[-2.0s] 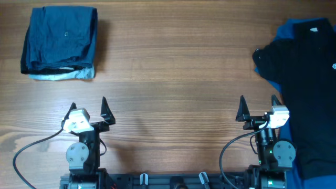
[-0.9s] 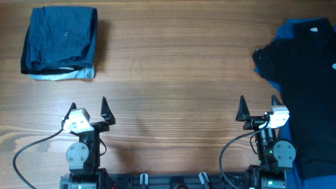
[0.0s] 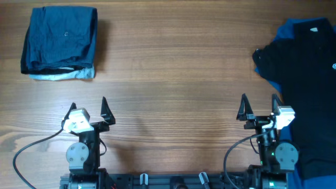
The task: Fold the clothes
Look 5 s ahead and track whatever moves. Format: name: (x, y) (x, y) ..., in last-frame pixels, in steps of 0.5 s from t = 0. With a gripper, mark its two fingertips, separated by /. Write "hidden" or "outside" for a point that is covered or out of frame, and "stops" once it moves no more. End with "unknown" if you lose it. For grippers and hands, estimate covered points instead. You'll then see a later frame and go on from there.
black polo shirt: (310, 92) (310, 92) (310, 92) (310, 92) (310, 92) (310, 92) (310, 92) (277, 89) (237, 86) (216, 89) (216, 89)
robot's right gripper: (245, 95)/(273, 94) (272, 46)/(308, 48) (250, 33)/(273, 36) (252, 44)/(268, 50) (254, 48)/(265, 53) (254, 48)/(266, 53) (260, 52)/(260, 53) (287, 24)/(287, 24) (161, 46)/(161, 46) (116, 86)/(132, 76) (222, 31)/(248, 34)

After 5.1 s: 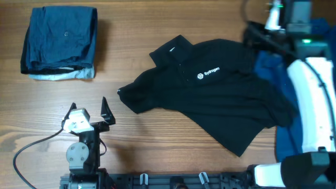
black polo shirt: (216, 89) (216, 89) (216, 89) (216, 89) (216, 89) (216, 89) (216, 89) (215, 88) (188, 78) (171, 72) (171, 72)
robot's left gripper: (74, 103)/(102, 98) (80, 95)/(109, 95) (92, 25)/(123, 24) (179, 34)/(179, 34) (188, 55)/(188, 55) (181, 57)/(181, 57) (188, 54)/(188, 54) (185, 60)/(185, 60) (137, 40)/(137, 40) (133, 19)/(133, 19) (96, 20)/(104, 17)
robot's right gripper: (245, 33)/(271, 40) (267, 35)/(294, 47) (267, 36)/(294, 47) (267, 36)/(294, 47) (267, 36)/(294, 47) (267, 36)/(294, 47) (267, 36)/(294, 47) (267, 36)/(294, 47) (267, 36)/(294, 47) (267, 36)/(294, 47) (272, 40)/(272, 41)

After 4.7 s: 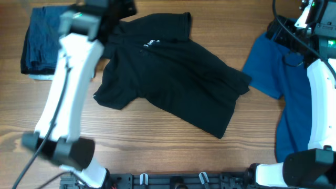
robot's left gripper: (120, 1)/(122, 0) (93, 28)/(109, 22) (92, 30)/(110, 23) (92, 30)/(110, 23) (90, 30)/(112, 22) (88, 31)/(114, 21) stops
robot's right gripper: (270, 25)/(296, 37) (255, 57)/(256, 57) (252, 69)/(252, 69) (301, 75)/(302, 76) (283, 54)/(283, 54) (239, 69)/(246, 71) (236, 74)/(244, 76) (233, 86)/(233, 87) (226, 90)/(232, 91) (239, 80)/(241, 80) (236, 87)/(236, 87)

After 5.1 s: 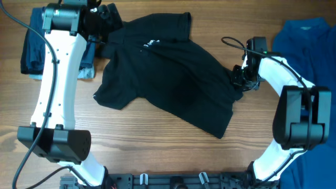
black polo shirt: (171, 72) (171, 72) (171, 72) (171, 72) (176, 69) (192, 65) stops
robot's left gripper: (87, 31)/(115, 20) (87, 31)/(115, 20) (87, 31)/(115, 20) (87, 31)/(115, 20) (87, 31)/(115, 20) (87, 30)/(115, 19) (83, 37)/(110, 27) (83, 76)/(110, 65) (94, 81)/(118, 72) (96, 85)/(120, 75) (104, 97)/(126, 88)
robot's right gripper: (236, 84)/(236, 84) (247, 59)/(247, 59) (257, 52)/(257, 52) (232, 77)/(232, 77) (233, 60)/(233, 60) (264, 42)/(264, 42) (278, 23)/(299, 32) (242, 79)/(262, 87) (229, 114)/(246, 126) (232, 119)/(242, 127) (236, 120)/(237, 121)

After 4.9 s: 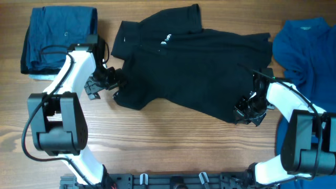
black polo shirt: (192, 65) (192, 65) (192, 65) (192, 65) (196, 68) (199, 71) (201, 73) stops
robot's left gripper: (101, 97)/(123, 87) (120, 92)/(130, 91) (114, 94)/(131, 99) (117, 102)/(127, 105) (116, 122)/(120, 121) (126, 126)/(126, 126) (125, 119)/(125, 119) (125, 54)/(138, 51) (149, 10)/(149, 10) (157, 33)/(157, 33) (165, 4)/(165, 4)
robot's right gripper: (236, 120)/(237, 121) (236, 120)/(238, 121) (236, 119)/(238, 120) (236, 118)/(238, 120) (251, 123)/(251, 123) (260, 126)/(261, 126) (257, 123)/(272, 134) (271, 80)/(296, 96) (287, 41)/(312, 56) stops

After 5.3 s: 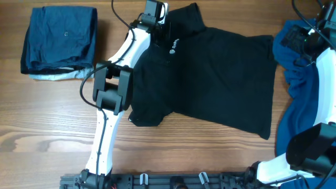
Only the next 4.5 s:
robot's left gripper: (166, 28)/(166, 28) (152, 33)/(152, 33) (142, 37)/(142, 37) (120, 5)/(123, 4) (105, 43)/(109, 41) (103, 69)/(107, 68) (114, 88)/(133, 80) (118, 88)/(138, 78) (115, 88)/(137, 77) (98, 92)/(119, 75)
robot's right gripper: (288, 39)/(313, 54) (288, 39)/(313, 54) (288, 39)/(313, 54) (288, 39)/(313, 54) (289, 37)/(314, 52) (257, 48)/(278, 59) (260, 94)/(280, 109) (264, 114)/(279, 133) (259, 122)/(270, 136) (264, 127)/(264, 127)

